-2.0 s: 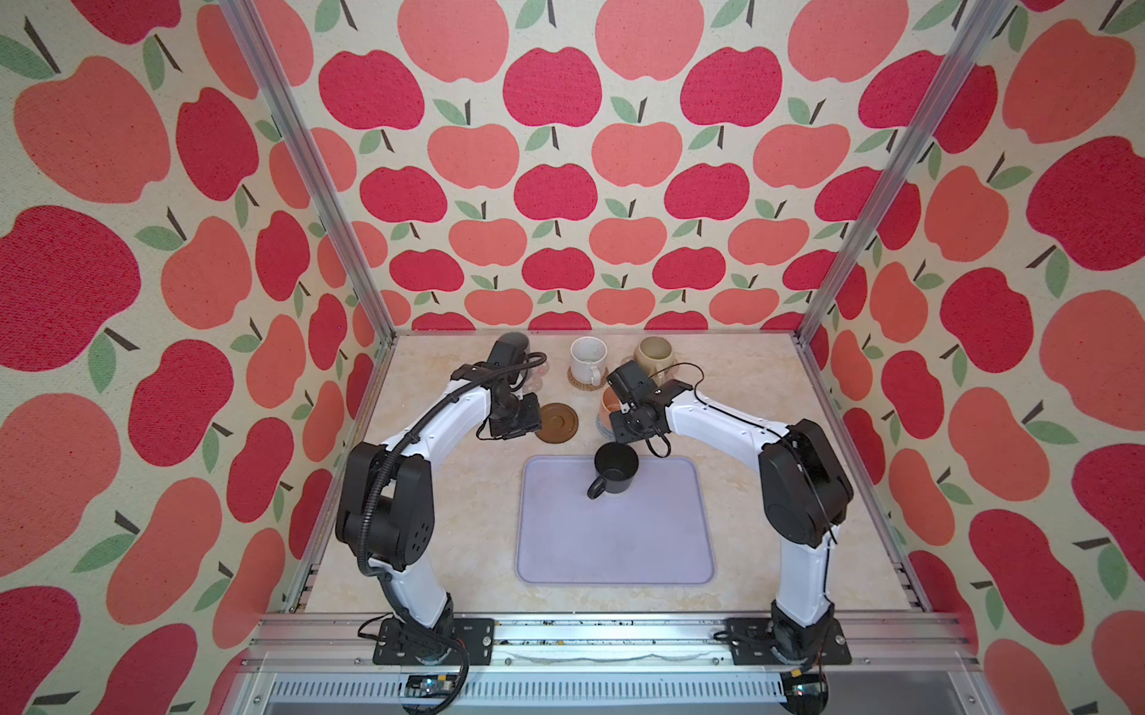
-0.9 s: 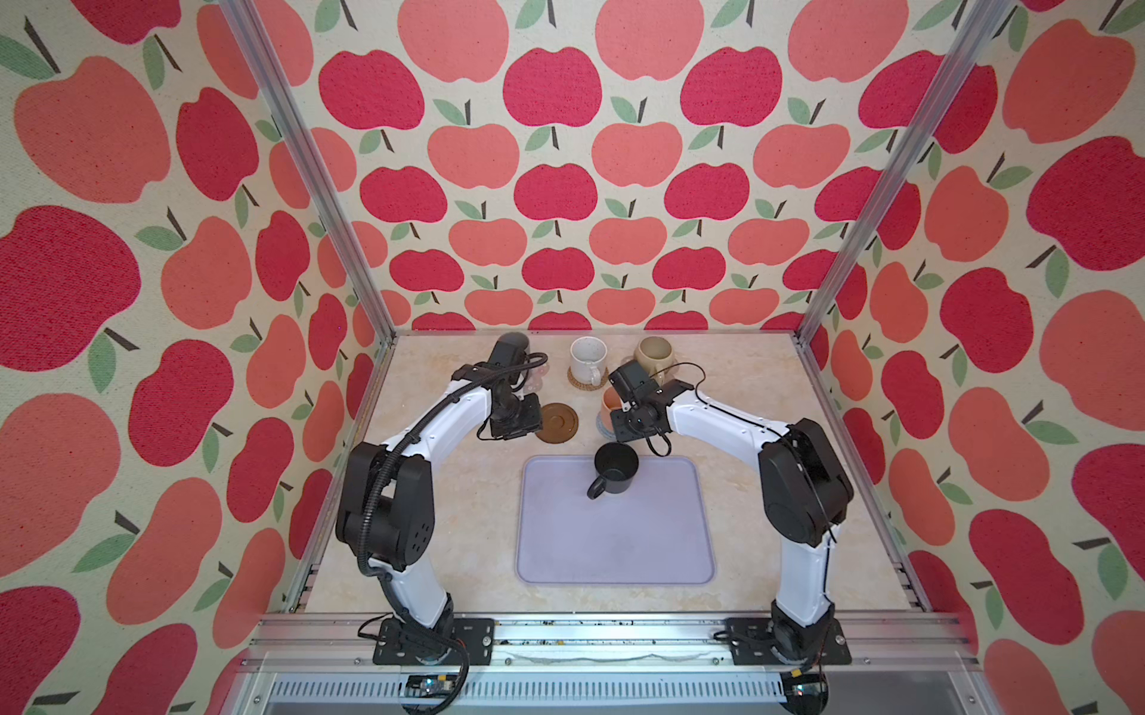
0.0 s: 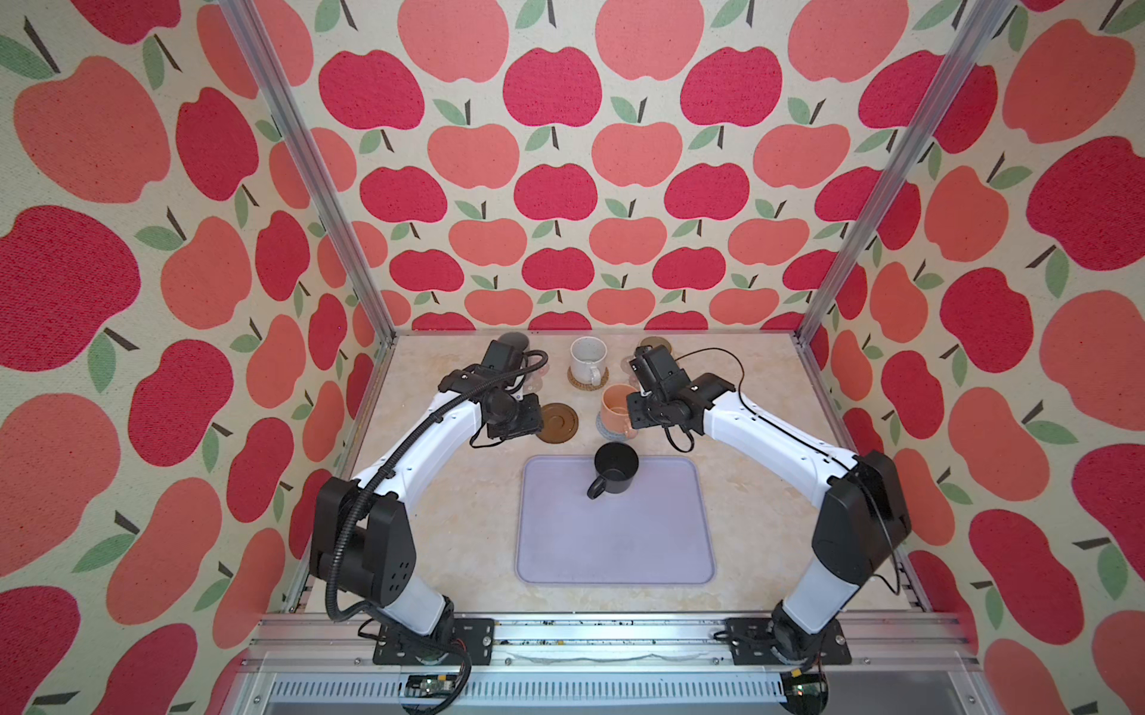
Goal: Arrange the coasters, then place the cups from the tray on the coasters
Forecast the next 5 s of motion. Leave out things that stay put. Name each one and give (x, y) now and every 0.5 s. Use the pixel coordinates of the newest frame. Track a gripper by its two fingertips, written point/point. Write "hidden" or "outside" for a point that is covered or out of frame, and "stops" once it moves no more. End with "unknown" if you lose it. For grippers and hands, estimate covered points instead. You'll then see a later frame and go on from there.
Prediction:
robot's left gripper: (526, 430)/(543, 426) (512, 424)/(531, 421) (549, 452)/(568, 453) (577, 475)/(595, 481) (588, 482)/(606, 489) (592, 484)/(608, 491) (595, 488)/(609, 495) (601, 491)/(612, 496) (602, 492)/(613, 497) (603, 491)/(611, 494) (607, 496)/(618, 500)
robot's right gripper: (633, 410)/(649, 408) (668, 416)/(689, 413) (690, 437)/(713, 435) (700, 449)/(723, 449) (705, 457)/(729, 458) (706, 460)/(730, 462) (702, 463)/(726, 465) (705, 467)/(728, 469) stops

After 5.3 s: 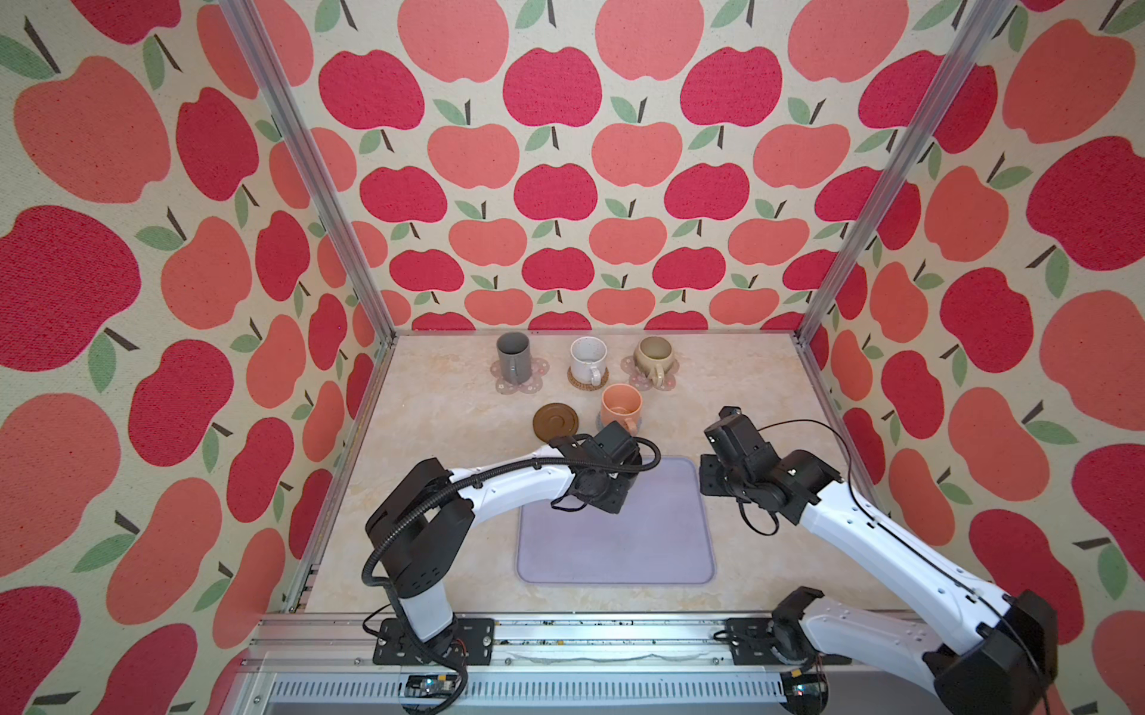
robot's left gripper: (606, 496)/(618, 501) (604, 488)/(617, 493) (607, 487)/(620, 492) (611, 489)/(617, 492) (610, 488)/(616, 491) (610, 488)/(616, 490) (601, 480)/(607, 483) (591, 470)/(597, 472) (566, 451)/(572, 452) (552, 438)/(558, 439) (547, 428)/(553, 429)

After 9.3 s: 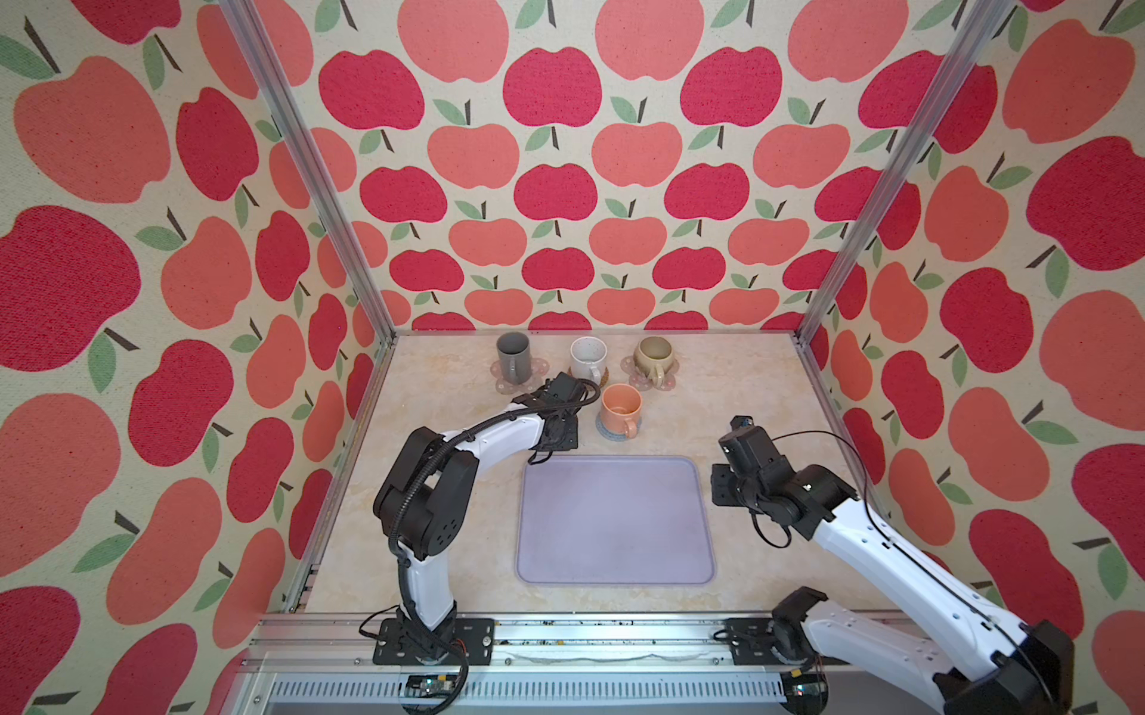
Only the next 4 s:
robot's left gripper: (553, 440)/(563, 440) (551, 438)/(565, 438) (545, 429)/(562, 429) (522, 418)/(541, 419) (441, 433)/(465, 427) (408, 438)/(432, 430) (411, 432)/(439, 424) (413, 442)/(455, 432) (413, 438)/(455, 429)
robot's right gripper: (712, 480)/(735, 481) (712, 480)/(735, 481) (717, 484)/(741, 485) (729, 473)/(759, 471) (753, 451)/(790, 454) (750, 432)/(788, 438) (739, 428)/(780, 432) stops

